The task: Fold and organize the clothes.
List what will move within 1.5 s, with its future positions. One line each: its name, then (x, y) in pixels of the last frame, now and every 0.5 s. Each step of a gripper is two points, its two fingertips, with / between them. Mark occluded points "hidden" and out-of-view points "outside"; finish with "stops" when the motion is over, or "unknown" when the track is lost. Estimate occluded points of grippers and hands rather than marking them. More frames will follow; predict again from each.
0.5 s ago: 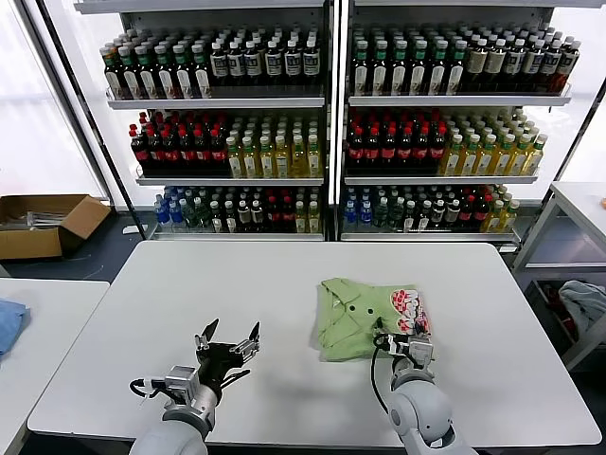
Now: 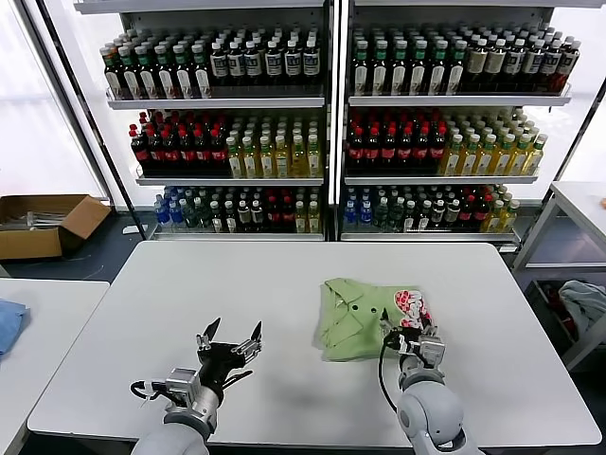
robot's left gripper: (221, 321)/(260, 324) (208, 308)/(249, 311) (187, 301)/(228, 300) (179, 297)/(220, 295)
robot's right gripper: (420, 315)/(385, 310) (453, 297)/(410, 298) (483, 306)/(438, 306) (504, 314)/(457, 313)

